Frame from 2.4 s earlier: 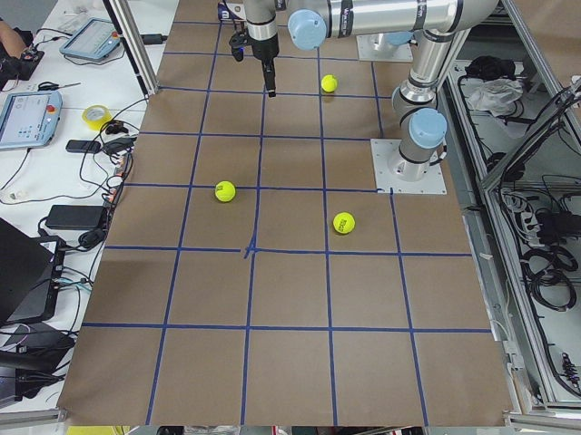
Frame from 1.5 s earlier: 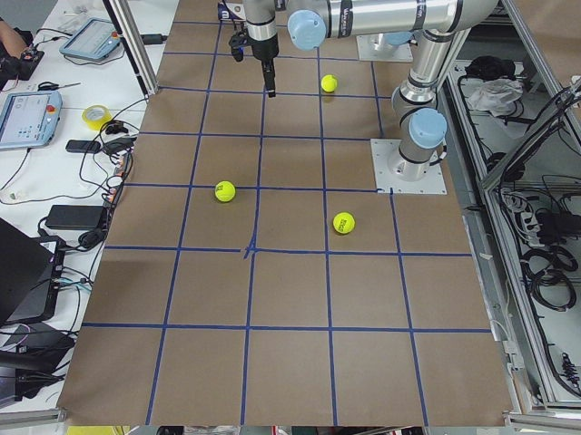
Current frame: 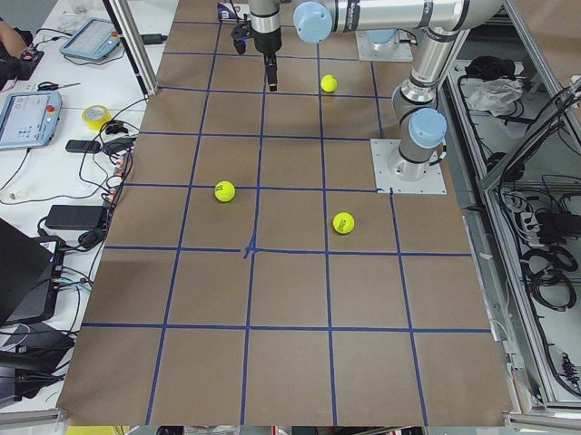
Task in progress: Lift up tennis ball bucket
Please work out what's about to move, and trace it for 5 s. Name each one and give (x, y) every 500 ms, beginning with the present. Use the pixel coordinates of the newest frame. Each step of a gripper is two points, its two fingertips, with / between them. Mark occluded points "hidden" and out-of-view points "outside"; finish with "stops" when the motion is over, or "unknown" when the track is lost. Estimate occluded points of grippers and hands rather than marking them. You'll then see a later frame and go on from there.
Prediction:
white and blue tennis ball can: (240, 12) (240, 12) (240, 12) (240, 12) (240, 12) (239, 12) (236, 17) (238, 38) (240, 58) (244, 72) (250, 84)
left gripper: outside outside (246, 18)/(246, 8) (245, 19)/(245, 9) (244, 18)/(244, 9) (243, 18)/(243, 10) (240, 22)/(241, 16) (237, 40)/(245, 37) (234, 57)/(249, 58) (237, 71)/(254, 73) (242, 84)/(260, 85)

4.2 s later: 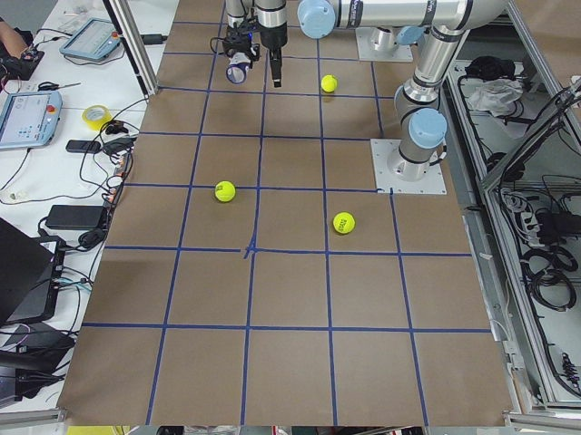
white and blue tennis ball can: (241, 64) (246, 76) (252, 88) (256, 97) stops
left gripper: (233, 63)/(251, 64) (238, 75)/(256, 76) (243, 87)/(262, 89) (246, 91)/(265, 92) (242, 66)/(262, 67) (238, 42)/(260, 43) outside outside outside outside outside
right gripper: (278, 87)/(277, 82) (277, 87)/(277, 82) (277, 87)/(277, 82) (277, 87)/(277, 82) (276, 88)/(276, 82) (276, 88)/(275, 83) (266, 91)/(265, 85) (255, 94)/(255, 88) (251, 102)/(251, 97) (248, 112)/(248, 107) (248, 117)/(248, 111)

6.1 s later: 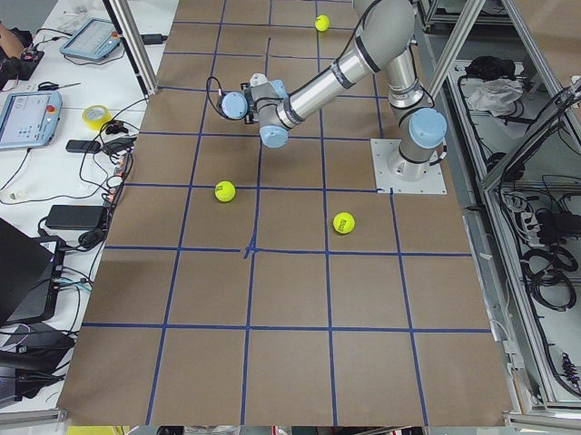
white and blue tennis ball can: (256, 97) (256, 97) (249, 94) (237, 89) (226, 88) (221, 94) (221, 97) (224, 100) stops
right gripper: (252, 120)/(252, 113) (253, 118)/(253, 113) (245, 109)/(245, 106) (233, 97)/(232, 93) (222, 85)/(221, 82) (215, 78)/(215, 76) (217, 80)/(217, 77) (221, 81)/(221, 78) (227, 80)/(227, 76) (236, 78)/(236, 74) (243, 80)/(243, 75)

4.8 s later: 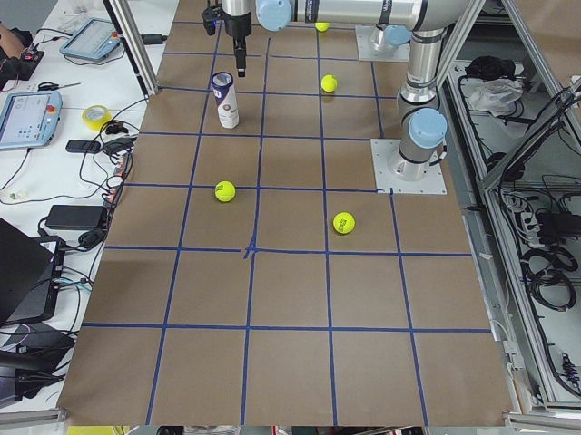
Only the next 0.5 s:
right gripper: (241, 77)/(241, 72) (247, 88)/(247, 82)

